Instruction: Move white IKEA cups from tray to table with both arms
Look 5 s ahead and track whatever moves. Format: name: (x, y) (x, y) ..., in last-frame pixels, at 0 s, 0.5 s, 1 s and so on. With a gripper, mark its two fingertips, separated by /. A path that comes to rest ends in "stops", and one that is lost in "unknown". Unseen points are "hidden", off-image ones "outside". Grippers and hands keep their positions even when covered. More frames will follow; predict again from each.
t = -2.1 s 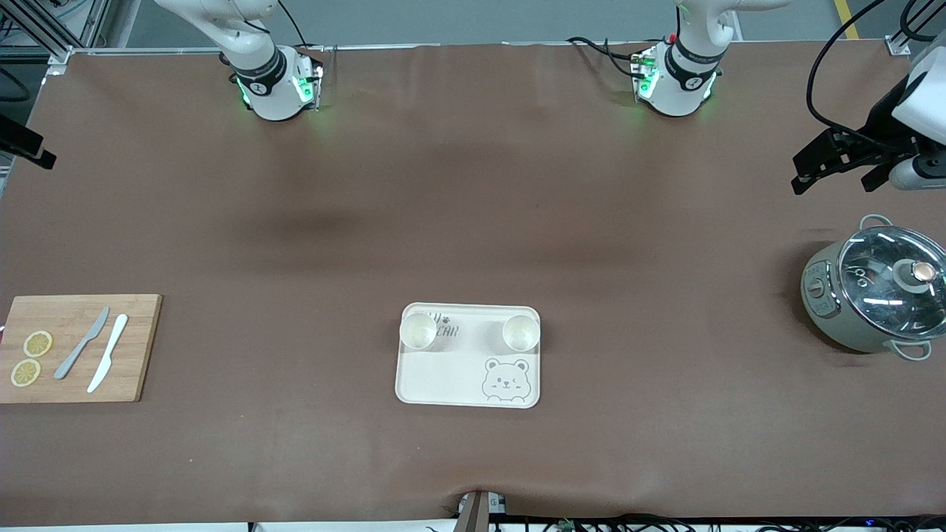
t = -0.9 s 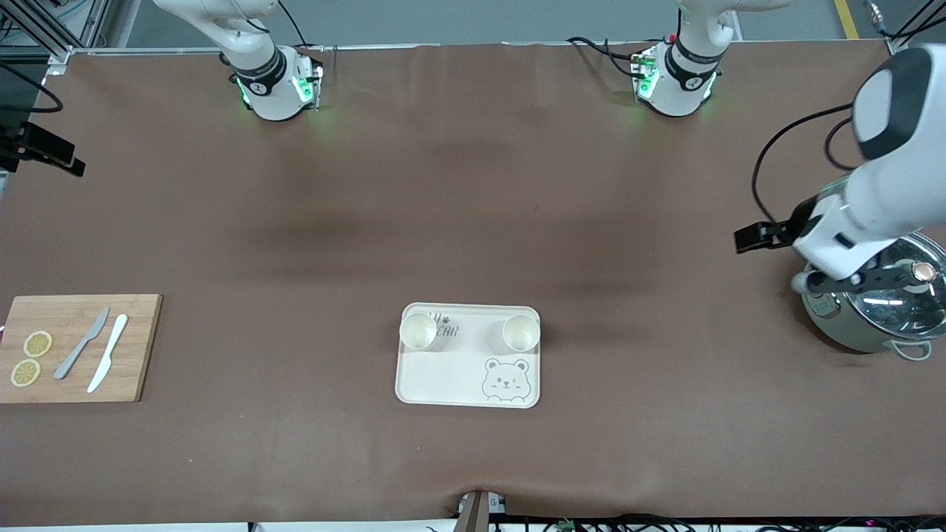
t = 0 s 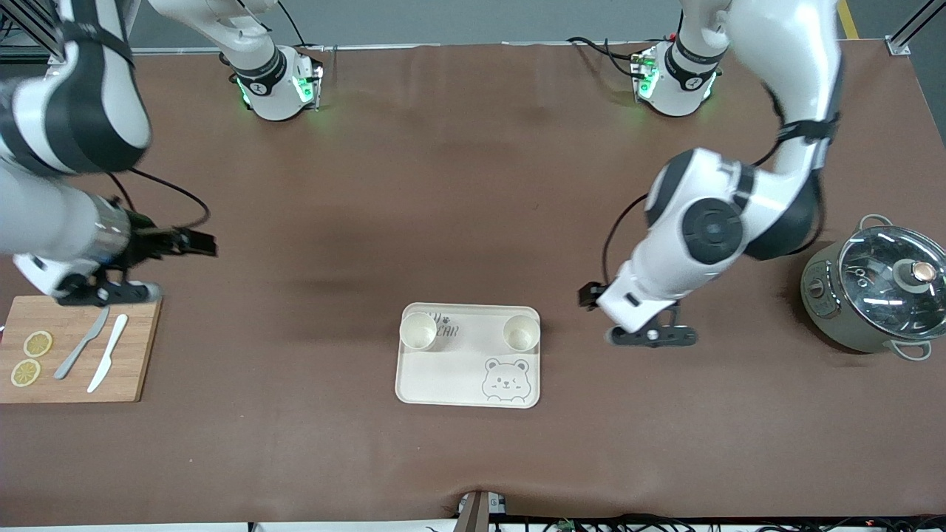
white cup: (418, 331) (418, 331) (418, 331) (418, 331) (418, 331) (418, 331) (367, 313) (315, 295) (263, 276) (234, 275) (218, 275)
white cup: (520, 332) (520, 332) (520, 332) (520, 332) (525, 334) (559, 344) (605, 335) (650, 327) (696, 318) stops
robot's left gripper: (588, 307)/(636, 307) (527, 333)/(567, 330) (517, 335)/(551, 332) (528, 334)/(539, 333) (531, 335)/(532, 335) (569, 346)/(571, 346) (657, 341)/(659, 341) (721, 328)/(723, 327) (708, 319)/(710, 318) stops
robot's right gripper: (165, 255)/(216, 252) (274, 291)/(319, 295) (354, 302)/(394, 314) (365, 309)/(403, 322) (385, 312)/(418, 324) (401, 320)/(408, 323) (399, 322)/(400, 322) (318, 303)/(319, 303) (240, 273)/(241, 273) (213, 274)/(213, 274) (195, 275)/(195, 274)

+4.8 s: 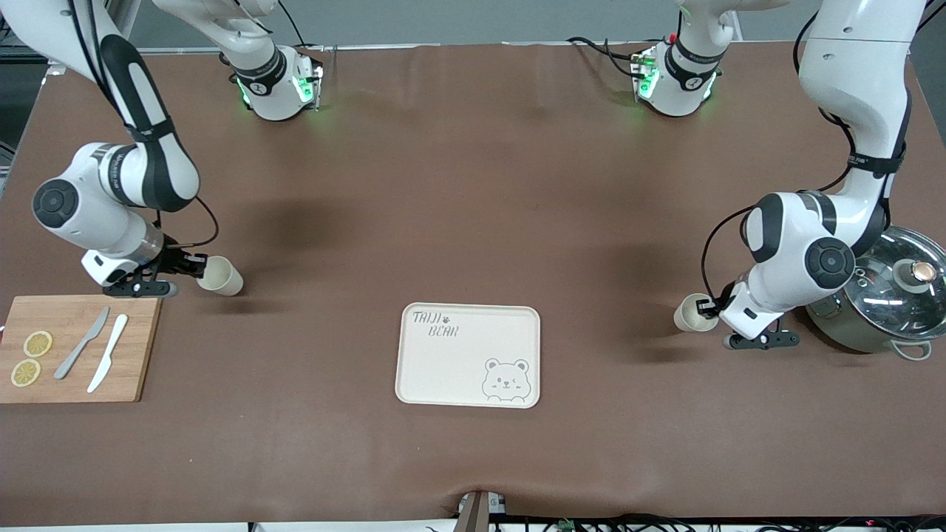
robot's left gripper: (707, 315)/(709, 315) (697, 315)/(716, 314) (717, 320)/(761, 317) (804, 309)/(858, 302) (819, 276)/(876, 269) (830, 256)/(890, 250) (816, 240)/(878, 235) (826, 210)/(890, 206) (826, 223)/(890, 219) (830, 220)/(895, 215) (803, 188)/(868, 186)
robot's right gripper: (197, 274)/(198, 274) (193, 275)/(198, 275) (146, 283)/(181, 281) (69, 254)/(125, 246) (29, 182)/(93, 178) (43, 168)/(107, 163) (16, 167)/(84, 163) stops

